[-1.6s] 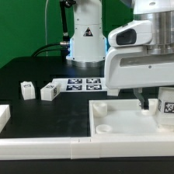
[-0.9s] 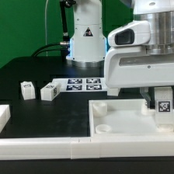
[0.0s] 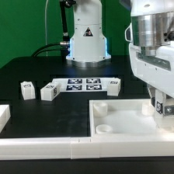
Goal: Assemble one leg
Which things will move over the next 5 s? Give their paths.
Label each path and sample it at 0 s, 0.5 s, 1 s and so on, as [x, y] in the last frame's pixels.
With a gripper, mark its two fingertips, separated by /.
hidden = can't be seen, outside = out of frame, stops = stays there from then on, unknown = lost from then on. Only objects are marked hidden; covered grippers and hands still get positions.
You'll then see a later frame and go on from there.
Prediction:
white table leg with tags: [164, 108] [165, 108] [166, 109] [166, 109] [166, 109] [165, 108] [164, 109] [165, 109] [167, 110] stops
robot gripper: [154, 106]/[168, 115] [151, 107]/[171, 116] [149, 108]/[172, 115] [149, 110]/[172, 111] [151, 112]/[172, 108] [155, 111]/[172, 110] [154, 108]/[172, 114] [157, 106]/[170, 117] [155, 106]/[172, 118] [148, 107]/[172, 115] [151, 109]/[172, 111]

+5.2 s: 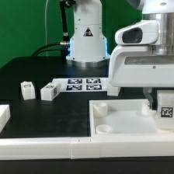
robot gripper: [155, 110]/[172, 110] [153, 109]/[172, 113] [155, 108]/[172, 117] [158, 109]/[171, 117] [154, 108]/[172, 117] [150, 108]/[172, 117] [151, 110]/[172, 114] [153, 111]/[172, 112] [153, 109]/[172, 116] [158, 109]/[169, 118] [160, 107]/[170, 120]

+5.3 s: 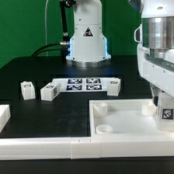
robot gripper: [157, 106]/[172, 121] [149, 109]/[172, 118] [143, 112]/[172, 113] [153, 113]/[172, 113] [153, 111]/[172, 116] [155, 109]/[169, 119] [159, 108]/[171, 121] [161, 107]/[172, 122] [152, 109]/[172, 119] [152, 111]/[172, 116] [153, 113]/[172, 114]

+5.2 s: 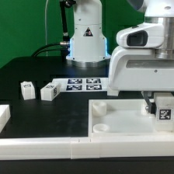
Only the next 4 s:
white table leg with tags: [164, 112] [163, 113] [166, 112] [166, 112] [166, 112] [166, 112] [164, 112] [160, 112] [155, 112]
white square tabletop: [129, 121] [130, 122] [131, 121] [131, 121] [131, 122] [131, 122] [129, 121] [127, 119] [124, 117]
robot gripper: [153, 114]/[172, 113] [151, 111]/[172, 118] [158, 110]/[170, 119] [160, 108]/[169, 121] [155, 107]/[172, 122] [149, 109]/[172, 120] [145, 111]/[172, 118] [144, 111]/[168, 118] [143, 111]/[165, 117]

